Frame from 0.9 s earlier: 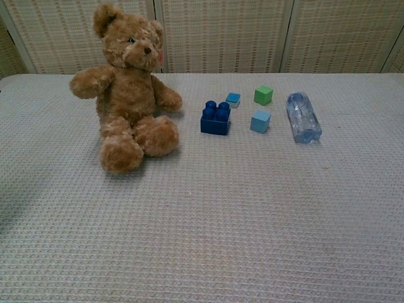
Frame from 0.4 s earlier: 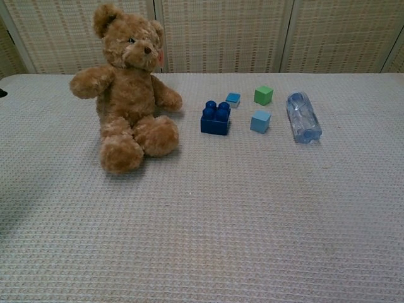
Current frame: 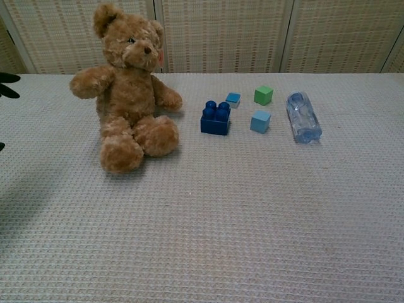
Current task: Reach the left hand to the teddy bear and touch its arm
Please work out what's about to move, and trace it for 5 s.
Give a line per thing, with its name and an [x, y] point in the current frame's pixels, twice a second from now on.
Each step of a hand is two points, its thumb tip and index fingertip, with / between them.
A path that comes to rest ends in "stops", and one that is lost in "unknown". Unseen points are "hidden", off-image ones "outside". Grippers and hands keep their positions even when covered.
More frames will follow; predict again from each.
five-fingered robot hand: [4, 145]/[19, 97] [52, 112]/[57, 50] [75, 107]/[77, 57] [92, 101]/[92, 64] [99, 97]/[99, 67] [98, 88]/[99, 63] [101, 98]/[101, 76] [107, 104]/[108, 82] [105, 104]/[105, 83] [106, 103]/[107, 82] [102, 93]/[104, 45]

